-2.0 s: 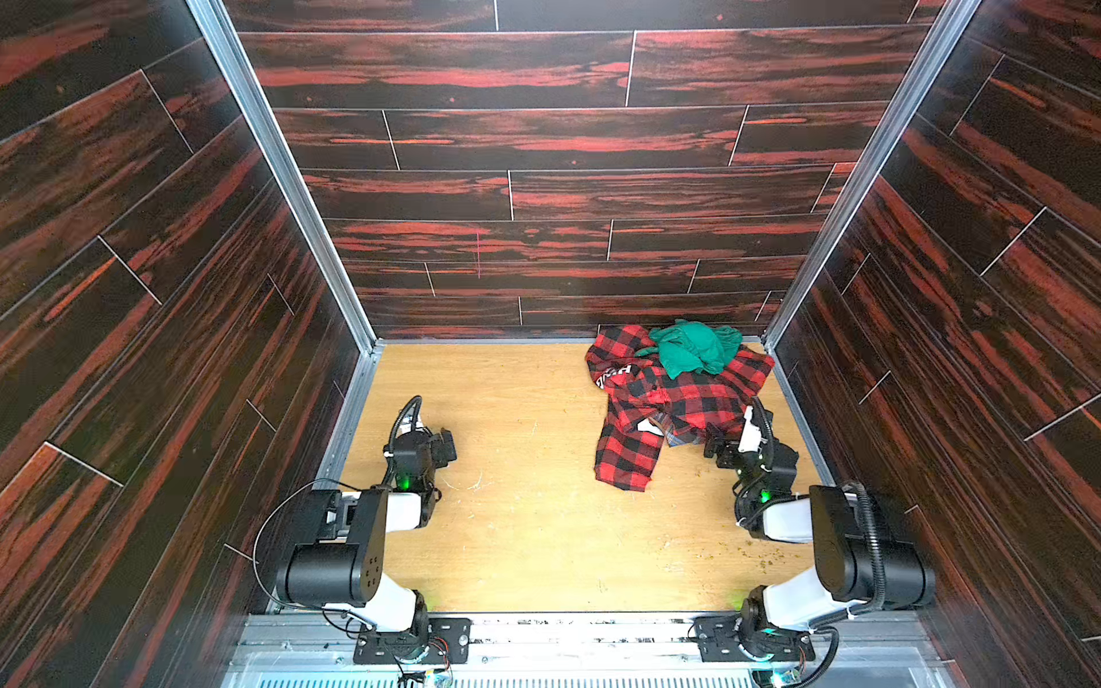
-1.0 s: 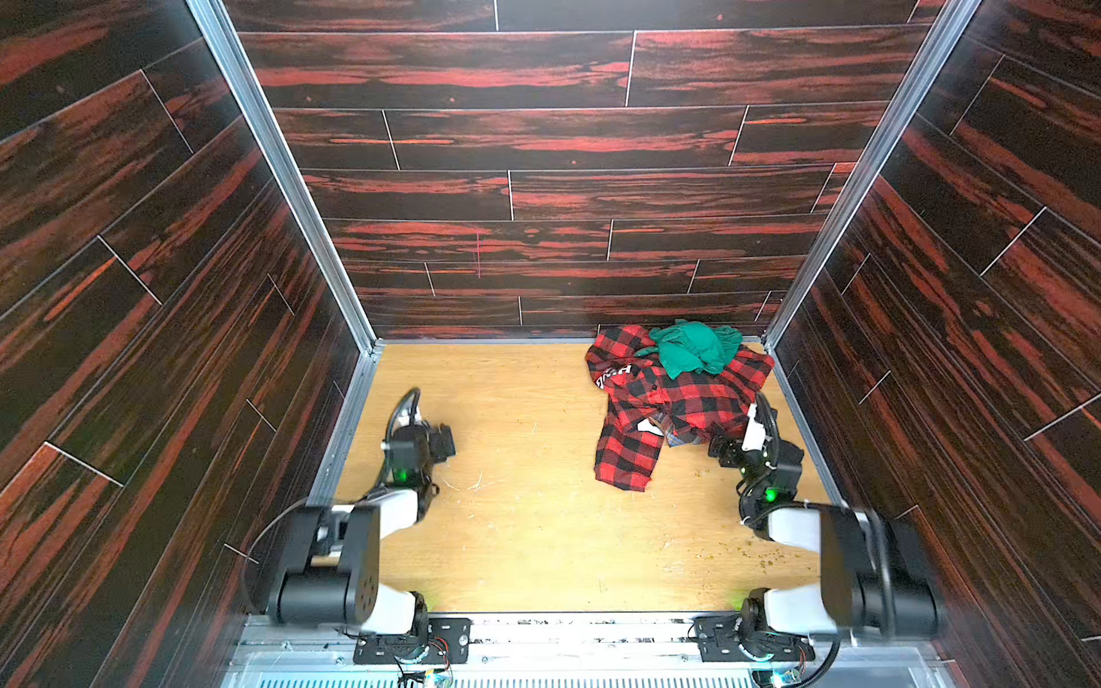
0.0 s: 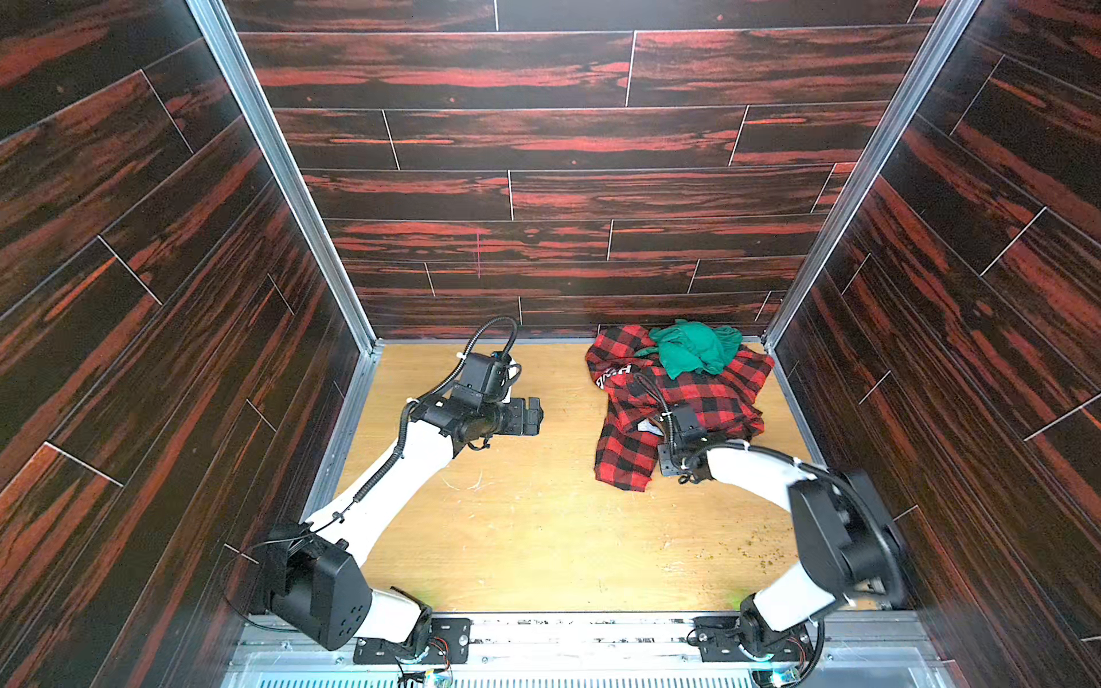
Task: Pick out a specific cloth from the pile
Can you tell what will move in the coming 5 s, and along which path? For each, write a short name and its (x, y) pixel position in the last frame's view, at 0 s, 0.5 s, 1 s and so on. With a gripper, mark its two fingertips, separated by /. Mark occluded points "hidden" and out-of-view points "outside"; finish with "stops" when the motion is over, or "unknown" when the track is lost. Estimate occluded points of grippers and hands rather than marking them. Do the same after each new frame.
grey multicolour plaid shirt: (676, 425) (676, 425) (674, 415) (691, 377) (699, 317) (572, 368) (540, 422) (540, 437) (540, 436) (527, 413) (459, 316)
left gripper: (538, 401)/(538, 432) (536, 399)/(536, 432) (535, 395)/(535, 428) (533, 388)/(533, 422) (519, 383)/(520, 417) (464, 401)/(471, 434) (481, 411)/(485, 441) (553, 423)/(546, 447) (566, 435)/(558, 449) (531, 391)/(525, 400) (433, 255)/(436, 267)
right gripper: (661, 447)/(664, 473) (655, 441)/(658, 456) (667, 417)/(671, 428) (699, 319)/(700, 331) (713, 216)/(711, 231) (576, 260)/(575, 274) (538, 324)/(547, 342) (626, 389)/(628, 417) (658, 407)/(656, 438) (654, 395)/(650, 424) (642, 387)/(639, 415)

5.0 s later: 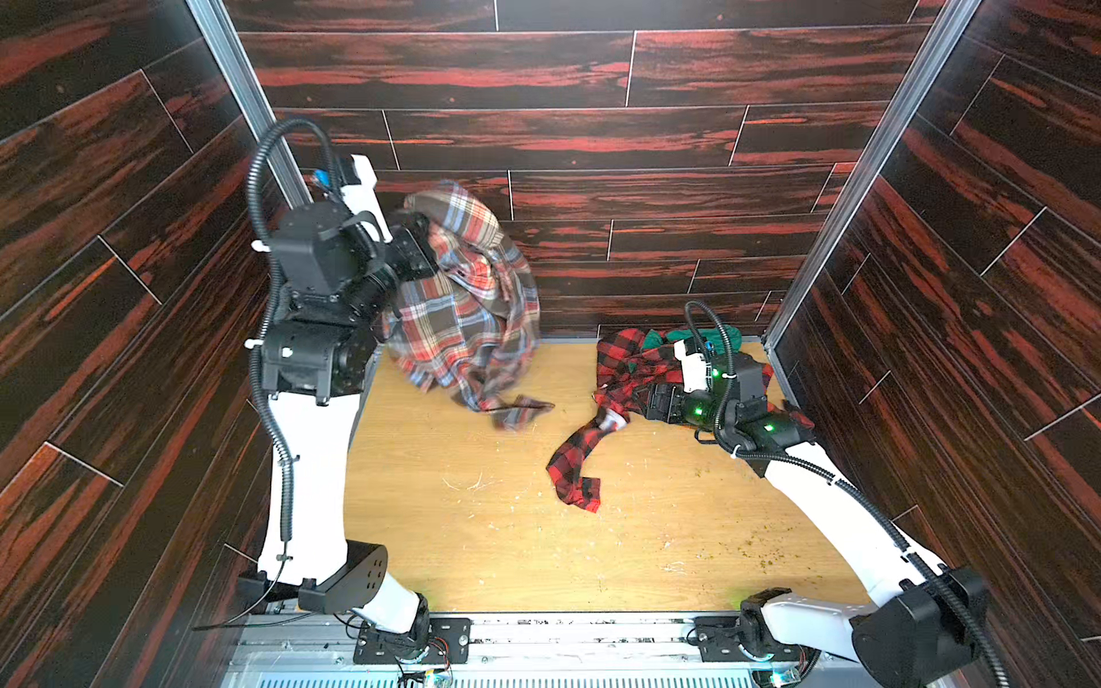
grey multicolour plaid shirt: (461, 310) (450, 385) (473, 408) (471, 438) (470, 442) (470, 442) (470, 442) (471, 432) (472, 437) (474, 430) (460, 407)
left gripper: (432, 251)/(435, 263) (446, 305)/(447, 317) (446, 352)/(447, 364) (434, 425)/(428, 435) (477, 413)/(471, 438) (539, 412)/(532, 435) (544, 420)/(537, 430) (518, 380)/(512, 392) (459, 437)/(452, 447) (460, 432)/(451, 443) (444, 415)/(435, 425)

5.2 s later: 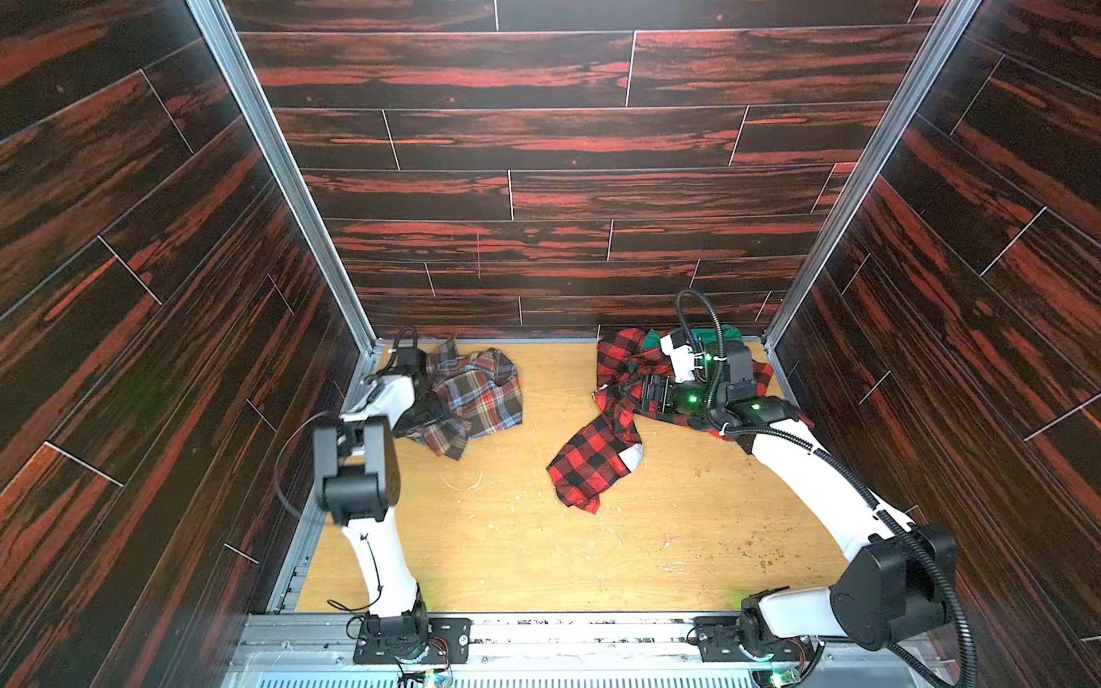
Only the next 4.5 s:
grey multicolour plaid shirt: (456, 399) (456, 399) (459, 408) (440, 406) (433, 398) (440, 404) stops
left gripper: (439, 409)/(430, 420) (468, 353)/(463, 377) (463, 392)/(454, 401) (439, 383)/(432, 392) (440, 365)/(433, 379) (453, 378)/(444, 399) (443, 358)/(446, 388) (432, 486)/(439, 515) (439, 442)/(446, 471) (446, 428)/(452, 458)
right gripper: (647, 378)/(643, 409) (643, 377)/(640, 408) (649, 385)/(645, 415) (647, 382)/(643, 413) (644, 379)/(641, 410) (644, 378)/(640, 409) (655, 387)/(651, 418) (692, 456)/(687, 487) (706, 440)/(701, 470) (719, 437)/(714, 464)

